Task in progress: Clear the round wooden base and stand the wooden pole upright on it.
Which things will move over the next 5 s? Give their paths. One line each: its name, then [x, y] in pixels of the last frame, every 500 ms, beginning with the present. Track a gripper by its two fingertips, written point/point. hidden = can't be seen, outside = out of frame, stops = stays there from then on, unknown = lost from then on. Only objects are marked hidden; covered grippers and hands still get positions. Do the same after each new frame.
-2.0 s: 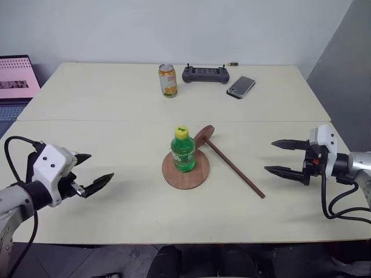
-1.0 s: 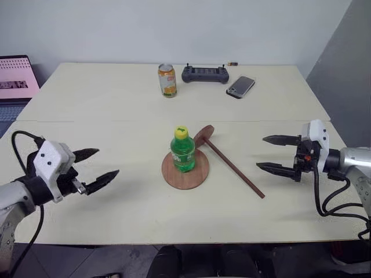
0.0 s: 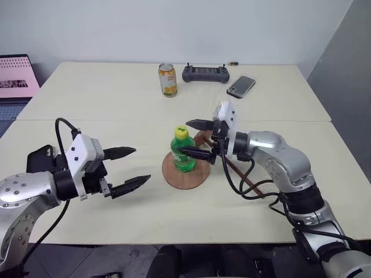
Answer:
green soda bottle with yellow cap: [183, 151] [183, 151] [208, 137] [270, 103] [301, 127] [306, 129] stops
wooden pole with round top: [222, 155] [222, 155] [226, 153] [237, 148] [247, 146] [252, 145] [254, 145] [254, 145] [253, 145] [250, 145] [250, 142]
left gripper: [136, 149]/[151, 175] [139, 148]/[154, 174] [153, 142]/[166, 170] [180, 134]/[191, 164] [194, 135]/[202, 167] [196, 138]/[203, 169] [190, 138]/[198, 168] [178, 140]/[187, 169] [183, 145]/[192, 174] [190, 151]/[199, 181] [189, 151]/[199, 180]
right gripper: [185, 123]/[177, 149] [183, 127]/[176, 143] [210, 114]/[203, 125] [281, 79]/[272, 86] [310, 105]/[302, 110] [320, 108]/[304, 113] [344, 92]/[317, 97] [315, 84]/[290, 96] [257, 128]/[243, 139] [250, 133]/[239, 145] [246, 131]/[240, 137]

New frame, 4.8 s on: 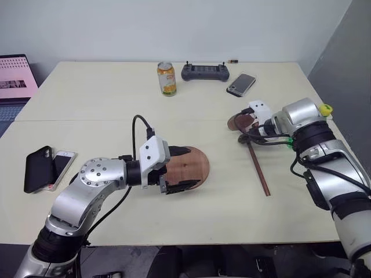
wooden pole with round top: [249, 145] [252, 137] [230, 101] [197, 96] [180, 111] [175, 116] [175, 118] [177, 119] [174, 121] [171, 123] [172, 123]
left gripper: [191, 151]/[201, 180] [185, 151]/[195, 179] [158, 157]/[170, 184] [143, 165]/[154, 193] [144, 170]/[155, 198] [144, 170]/[154, 198] [144, 168]/[154, 197] stops
right gripper: [246, 134]/[239, 140] [246, 126]/[240, 132] [219, 99]/[215, 104] [182, 99]/[179, 103] [167, 116]/[164, 119] [163, 121]/[160, 124] [163, 124]/[160, 127] [165, 126]/[162, 129] [164, 129]/[161, 132] stops

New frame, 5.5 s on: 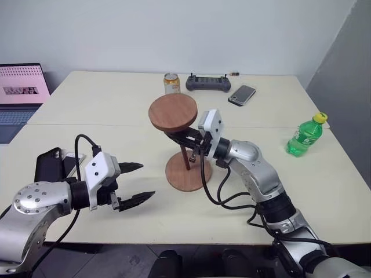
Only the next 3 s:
right gripper: [166, 129]/[163, 132] [170, 129]/[167, 132] [172, 129]/[168, 131] [172, 129]/[169, 131] [172, 129]/[169, 131] [181, 134]/[174, 145] [191, 141]/[180, 162]

